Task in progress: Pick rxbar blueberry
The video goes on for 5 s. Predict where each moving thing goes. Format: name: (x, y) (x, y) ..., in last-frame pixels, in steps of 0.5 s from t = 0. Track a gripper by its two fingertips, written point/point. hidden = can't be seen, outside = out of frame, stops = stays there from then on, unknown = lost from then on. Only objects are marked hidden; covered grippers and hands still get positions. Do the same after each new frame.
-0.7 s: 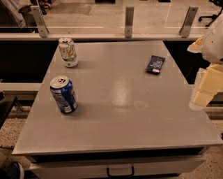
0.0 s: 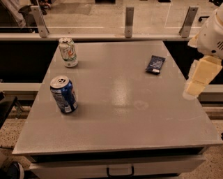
dark blue RXBAR blueberry bar: (155, 65) (155, 65) (155, 65) (155, 65) (155, 65) (155, 65) (155, 65) (155, 65) (155, 65) (154, 63) (153, 59)
robot gripper: (189, 98)/(189, 45) (173, 83)/(183, 39) (157, 67)/(178, 34) (151, 61)/(183, 38) (147, 59)/(190, 47) (145, 62)/(186, 53) (143, 65)/(183, 59) (144, 65)/(175, 61) (146, 65)/(168, 63) (146, 64)/(162, 63) (145, 60)/(159, 58)

